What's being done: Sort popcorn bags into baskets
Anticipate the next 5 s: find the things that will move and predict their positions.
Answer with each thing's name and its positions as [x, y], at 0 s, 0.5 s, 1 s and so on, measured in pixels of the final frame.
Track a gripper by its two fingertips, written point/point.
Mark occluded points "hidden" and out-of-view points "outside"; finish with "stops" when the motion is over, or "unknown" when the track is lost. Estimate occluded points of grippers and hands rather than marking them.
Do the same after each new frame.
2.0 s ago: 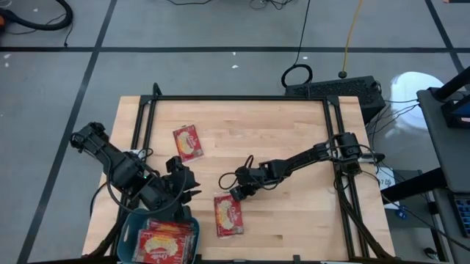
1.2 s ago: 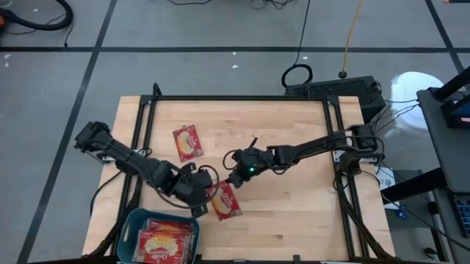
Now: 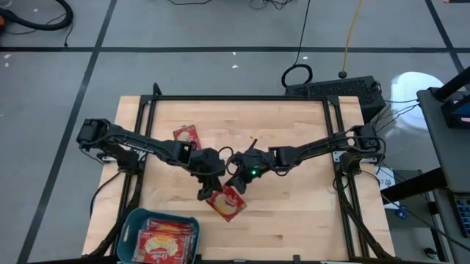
red popcorn bag: [225, 202] [227, 186] [219, 166] [212, 166] [210, 173] [211, 177] [219, 172] [224, 139] [230, 106] [230, 81] [251, 62]
robot's left gripper: [223, 190]/[222, 192] [221, 183]/[221, 183] [210, 164]/[210, 164] [205, 163]/[205, 163] [202, 170]/[202, 170] [204, 169]/[204, 169] [213, 148]/[212, 154] [209, 129]/[211, 138] [211, 114]/[215, 124] [221, 94]/[233, 109] [224, 93]/[233, 108]
robot's right gripper: [225, 182]/[225, 182] [237, 170]/[238, 168] [244, 155]/[247, 153] [222, 163]/[225, 158] [214, 169]/[214, 160] [210, 175]/[210, 174] [217, 168]/[216, 168] [228, 156]/[228, 156] [233, 99]/[234, 99] [237, 77]/[238, 77] [257, 59]/[258, 59]

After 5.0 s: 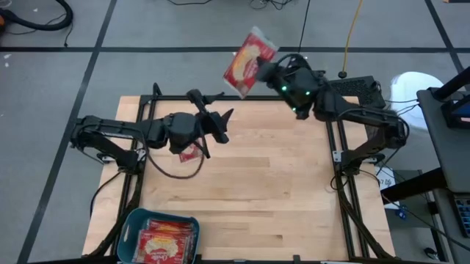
red popcorn bag: [251, 62] [244, 78] [241, 93] [247, 113] [256, 133] [261, 141] [260, 133] [260, 131] [263, 134] [255, 150] [248, 161]
robot's left gripper: [224, 93]/[233, 108] [232, 86]/[239, 100] [238, 97]/[239, 99] [242, 117]/[243, 119] [248, 134]/[248, 136] [251, 143]/[251, 145] [248, 134]/[248, 135] [248, 133]/[248, 134] [236, 124]/[239, 135] [231, 126]/[234, 136] [250, 153]/[253, 165]
robot's right gripper: [257, 59]/[258, 59] [251, 79]/[251, 80] [246, 84]/[248, 87] [271, 94]/[276, 93] [283, 125]/[286, 116] [286, 147]/[279, 137] [291, 145]/[285, 134] [277, 140]/[274, 133] [280, 137]/[280, 136] [268, 155]/[268, 155] [263, 159]/[263, 158]

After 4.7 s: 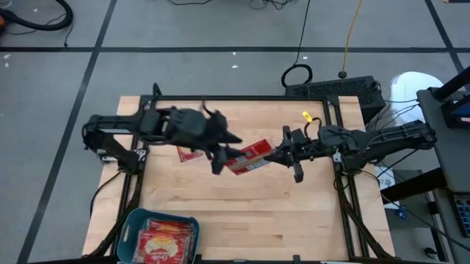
red popcorn bag: [250, 158] [247, 163] [234, 172] [204, 186] [175, 199] [156, 213] [153, 227] [151, 240] [156, 245] [161, 249] [163, 249]
robot's left gripper: [242, 141]/[244, 153] [250, 157]/[251, 163] [227, 173]/[227, 174] [173, 187]/[172, 188] [156, 192]/[156, 193] [156, 208]/[155, 210] [163, 211]/[162, 212] [160, 245]/[160, 246] [163, 245]/[162, 247] [162, 254]/[160, 260] [155, 254]/outside
robot's right gripper: [264, 158]/[264, 157] [264, 160]/[263, 159] [265, 173]/[264, 168] [235, 219]/[234, 214] [208, 242]/[208, 242] [205, 240]/[205, 240] [202, 233]/[202, 233] stops

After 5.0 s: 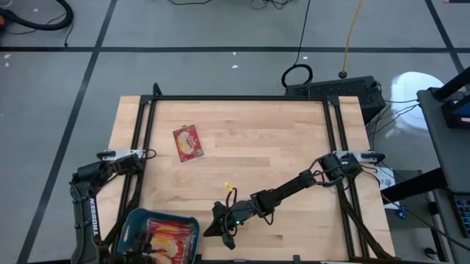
red popcorn bag: [163, 249] [162, 249] [161, 248] [157, 247] [156, 248] [158, 242] [163, 232] [166, 227] stops
teal basket of popcorn bags: [158, 238] [158, 238] [158, 238] [158, 238] [158, 238] [160, 233] [164, 223] [167, 218] stops
robot's left gripper: [155, 254]/outside [152, 263]/outside [159, 251]/outside [156, 242]/[154, 251] outside outside [178, 249]/[177, 251] [187, 222]/[187, 224] [194, 139]/[195, 140] [182, 133]/[187, 135] [179, 137]/[189, 140]
robot's right gripper: [203, 234]/[203, 234] [203, 234]/[203, 234] [203, 234]/[203, 234] [205, 237]/[205, 237] [206, 235]/[206, 235] [218, 211]/[218, 211] [234, 197]/[234, 197] [253, 191]/[253, 191] [263, 174]/[263, 174] [261, 158]/[261, 158] [261, 140]/[261, 140]

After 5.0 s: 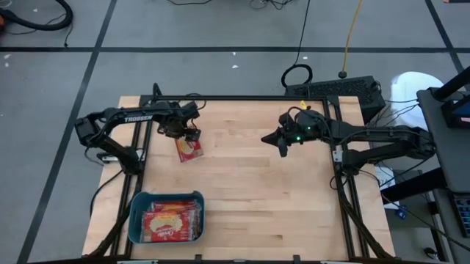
red popcorn bag: [188, 143] [188, 143] [188, 143] [188, 143] [188, 143] [190, 141] [192, 139] [197, 136] [210, 129] [212, 130] [214, 130]
robot's left gripper: [179, 137]/[189, 140] [194, 147]/[200, 149] [193, 124]/[197, 127] [172, 131]/[183, 135] [182, 135]/[183, 136] [184, 130]/[184, 130] [175, 140]/[183, 139] [187, 136]/[189, 136] [208, 125]/[208, 125] [212, 125]/[213, 125] [201, 121]/[205, 122]
robot's right gripper: [261, 140]/[261, 140] [263, 132]/[263, 132] [264, 136]/[264, 136] [264, 143]/[264, 143] [264, 144]/[264, 144] [263, 142]/[263, 142] [263, 141]/[263, 141] [263, 142]/[263, 142] [261, 141]/[261, 141] [257, 141]/[258, 140] [240, 128]/[244, 131]

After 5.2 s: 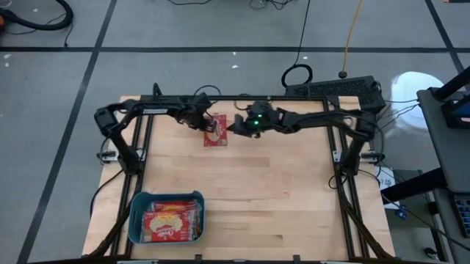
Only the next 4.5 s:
red popcorn bag: [215, 131] [218, 132] [220, 133] [223, 131] [241, 124] [252, 129] [250, 138] [247, 146] [246, 152] [245, 142]
robot's left gripper: [202, 127]/[206, 128] [205, 133]/[208, 134] [207, 133]/[210, 134] [202, 120]/[205, 121] [197, 107]/[201, 108] [212, 99]/[216, 102] [220, 97]/[224, 103] [232, 122]/[236, 134] [241, 147]/[241, 149] [239, 141]/[239, 142]
robot's right gripper: [227, 128]/[233, 132] [224, 140]/[232, 143] [223, 142]/[226, 143] [230, 138]/[230, 138] [252, 131]/[252, 131] [271, 133]/[271, 133] [264, 139]/[264, 139] [264, 155]/[264, 155] [264, 157]/[264, 157] [276, 143]/[279, 137]

